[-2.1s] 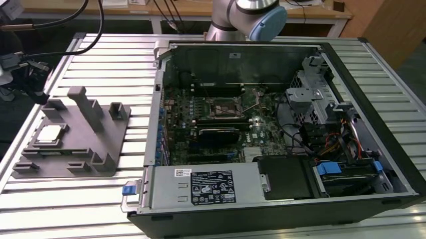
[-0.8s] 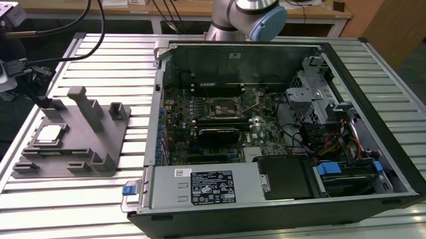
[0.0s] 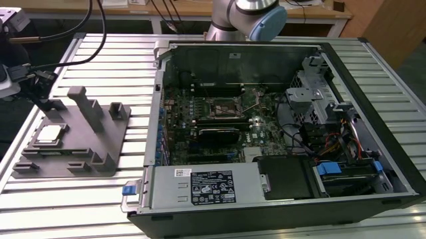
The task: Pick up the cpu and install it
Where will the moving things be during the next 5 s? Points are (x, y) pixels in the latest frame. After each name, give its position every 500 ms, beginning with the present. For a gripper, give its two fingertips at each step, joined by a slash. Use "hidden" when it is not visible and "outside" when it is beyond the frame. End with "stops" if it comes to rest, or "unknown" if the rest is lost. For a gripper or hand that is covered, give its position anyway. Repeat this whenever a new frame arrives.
gripper: (54, 120)/(54, 120) (55, 122)/(54, 122) (55, 124)/(54, 124) (55, 127)/(54, 127) (55, 130)/(54, 130) (53, 132)/(53, 132) (52, 134)/(52, 134) (52, 136)/(51, 136) (51, 138)/(51, 138) (53, 141)/(52, 141) (53, 141)/(53, 141)

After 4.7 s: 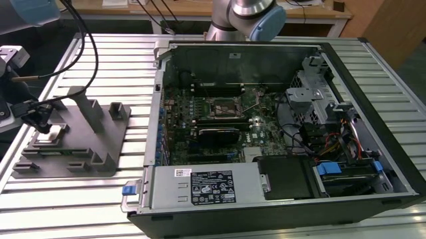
gripper: (53, 141)/(53, 141) (53, 141)/(53, 141) (53, 142)/(53, 142) (53, 142)/(53, 142) (54, 142)/(53, 142) (57, 142)/(50, 142) (61, 142)/(46, 142) (63, 141)/(43, 142) stops

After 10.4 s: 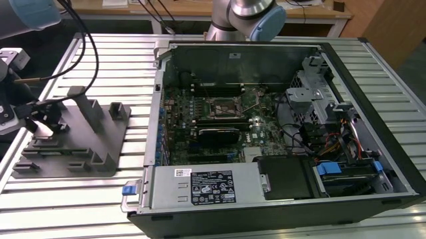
silver CPU chip: (45, 130) (43, 127) (41, 125) (38, 123) (36, 121) (34, 119) (32, 117) (29, 115) (28, 113) (26, 111) (24, 109)
gripper: (62, 140)/(44, 141) (61, 138)/(42, 139) (59, 137)/(40, 137) (57, 134)/(38, 135) (55, 132)/(35, 133) (53, 131)/(34, 131) (52, 129)/(32, 129) (51, 127)/(30, 128) (49, 126)/(29, 126) (48, 124)/(27, 124) (46, 122)/(26, 123)

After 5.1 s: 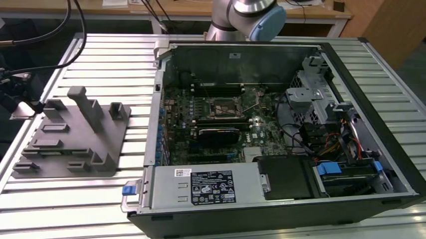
silver CPU chip: (24, 109) (22, 107) (20, 104) (18, 102) (15, 100) (13, 97) (10, 94) (8, 92) (6, 89) (4, 86) (2, 84)
gripper: (46, 122)/(25, 122) (44, 120)/(23, 120) (42, 118)/(21, 118) (40, 116)/(19, 116) (38, 113)/(17, 114) (37, 111)/(15, 112) (35, 109)/(12, 109) (33, 107)/(10, 107) (31, 105)/(8, 105) (29, 102)/(6, 103) (27, 100)/(4, 101)

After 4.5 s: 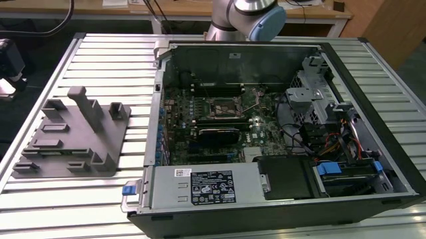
silver CPU chip: (4, 86) (2, 84) (1, 82) (0, 80) (0, 79) (0, 77) (0, 76) hidden hidden hidden hidden
gripper: (29, 102)/(6, 103) (27, 100)/(4, 101) (26, 98)/(2, 99) (24, 96)/(0, 97) (22, 94)/outside (21, 92)/outside (20, 91)/outside (17, 88)/outside (15, 86)/outside stops

